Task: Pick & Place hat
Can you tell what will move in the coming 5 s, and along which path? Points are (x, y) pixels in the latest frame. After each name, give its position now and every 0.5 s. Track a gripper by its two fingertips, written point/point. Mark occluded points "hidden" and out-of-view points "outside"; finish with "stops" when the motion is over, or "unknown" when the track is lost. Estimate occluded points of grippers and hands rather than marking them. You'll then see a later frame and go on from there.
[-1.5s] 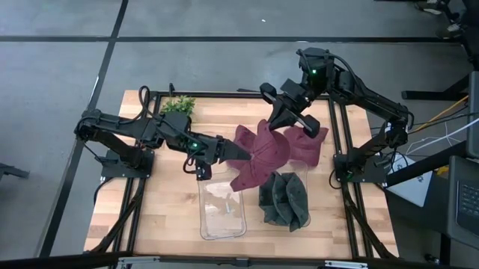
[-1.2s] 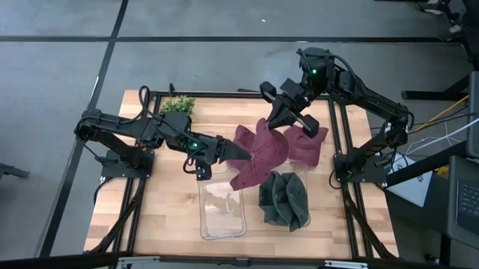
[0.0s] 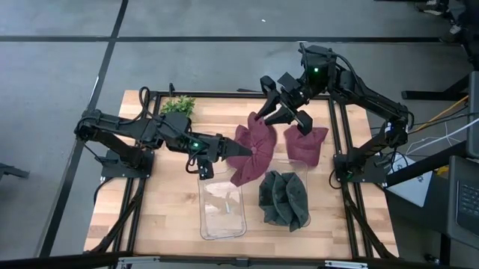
maroon baseball cap: (255, 149) (252, 149) (247, 151) (236, 155) (225, 162) (219, 171) (212, 180) (208, 186) (207, 195) (213, 201) (212, 205)
robot's left gripper: (251, 153)/(251, 153) (252, 151)/(252, 151) (249, 146)/(249, 146) (237, 136)/(237, 136) (225, 143)/(225, 143) (217, 150)/(217, 150) (209, 163)/(209, 163) (203, 167)/(203, 167) (206, 181)/(206, 181) (212, 190)/(212, 190) (210, 192)/(210, 192)
robot's right gripper: (260, 125)/(255, 120) (265, 130)/(258, 120) (276, 115)/(270, 106) (276, 116)/(270, 106) (276, 115)/(270, 105) (275, 114)/(269, 105) (274, 112)/(268, 103) (269, 106)/(265, 96) (266, 101)/(264, 91) (263, 104)/(261, 95) (262, 109)/(260, 100)

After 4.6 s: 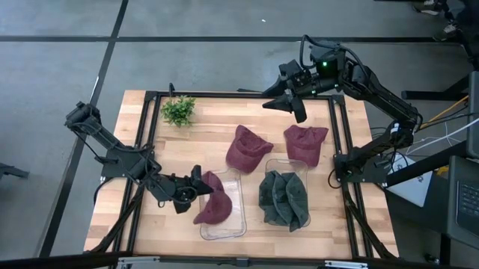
robot's left gripper: (214, 191)/(214, 191) (208, 194)/(208, 194) (205, 197)/(204, 198) (205, 195)/(203, 200) (198, 188)/(198, 195) (182, 144)/(187, 154) (172, 111)/(179, 119) (171, 99)/(176, 108) (196, 119)/(197, 126) (194, 115)/(195, 120) (194, 115)/(195, 119)
robot's right gripper: (263, 106)/(261, 96) (262, 109)/(260, 100) (262, 109)/(260, 100) (262, 109)/(260, 100) (262, 115)/(259, 106) (269, 121)/(270, 114) (260, 131)/(262, 124) (248, 133)/(251, 127) (251, 131)/(256, 124) (257, 138)/(262, 132) (253, 140)/(258, 134)

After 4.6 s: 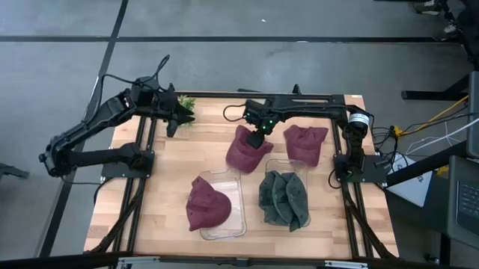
maroon baseball cap: (247, 150) (247, 150) (247, 150) (247, 150) (246, 150) (243, 149) (243, 148) (243, 142) (244, 129) (243, 120) (238, 125)
robot's right gripper: (256, 139)/(261, 133) (254, 139)/(258, 132) (252, 145)/(256, 139) (254, 143)/(256, 140) (253, 139)/(253, 139) (246, 132)/(246, 132) (248, 131)/(248, 131) (244, 124)/(244, 124) (244, 116)/(244, 116) (244, 113)/(244, 113) (240, 118)/(240, 118)

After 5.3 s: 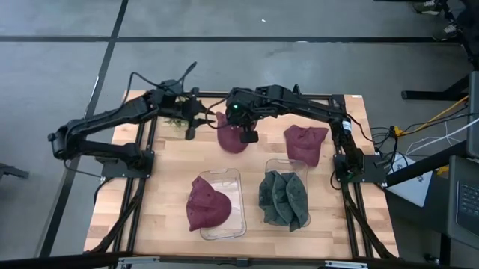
maroon baseball cap: (236, 130) (234, 135) (237, 140) (235, 140) (233, 142) (232, 144) (231, 144) (231, 144) (231, 144) (230, 142) (229, 139)
robot's left gripper: (215, 116)/(215, 122) (224, 120)/(224, 126) (227, 126)/(226, 131) (228, 131)/(227, 136) (228, 136)/(228, 136) (229, 136)/(229, 136) (229, 136)/(228, 136) (228, 136)/(228, 136) (228, 136)/(228, 136) (226, 133)/(226, 133) (224, 130)/(224, 130)
robot's right gripper: (237, 121)/(237, 121) (235, 125)/(235, 125) (233, 127)/(233, 127) (233, 128)/(233, 128) (233, 130)/(233, 129) (234, 130)/(233, 129) (238, 135)/(236, 126) (241, 135)/(239, 125) (254, 137)/(251, 126) (274, 130)/(271, 118) (279, 133)/(278, 123)

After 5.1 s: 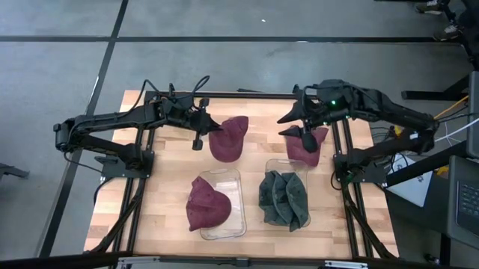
maroon baseball cap: (228, 139) (224, 132) (218, 134) (213, 146) (214, 164) (214, 182) (214, 200) (217, 200) (220, 201) stops
robot's left gripper: (224, 129)/(224, 129) (219, 123)/(219, 123) (214, 126)/(214, 126) (206, 138)/(206, 138) (207, 159)/(207, 159) (205, 177)/(205, 177) (207, 195)/(207, 195) (210, 204)/(210, 204) (213, 212)/(213, 212) (216, 219)/(216, 220) (217, 222)/(218, 227)
robot's right gripper: (279, 134)/(278, 123) (285, 136)/(284, 126) (285, 136)/(284, 126) (288, 139)/(286, 129) (289, 140)/(287, 130) (290, 141)/(288, 131) (294, 148)/(291, 137) stops

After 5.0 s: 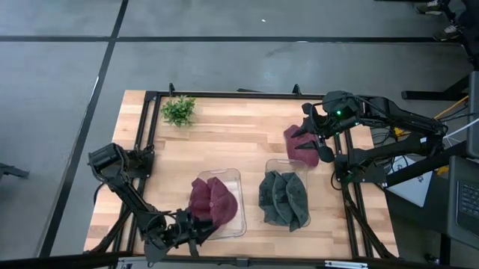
robot's left gripper: (217, 222)/(218, 227) (215, 226)/(216, 233) (201, 216)/(202, 225) (187, 177)/(189, 187) (195, 156)/(197, 167) (203, 128)/(203, 138) (194, 118)/(194, 126) (196, 102)/(198, 110) (197, 85)/(200, 91) stops
robot's right gripper: (295, 149)/(291, 139) (295, 149)/(292, 139) (295, 149)/(292, 139) (295, 149)/(291, 138) (291, 146)/(288, 136) (274, 131)/(274, 121) (292, 117)/(298, 110) (300, 113)/(305, 106) (305, 125)/(312, 121) (309, 131)/(316, 128) (307, 133)/(316, 129)

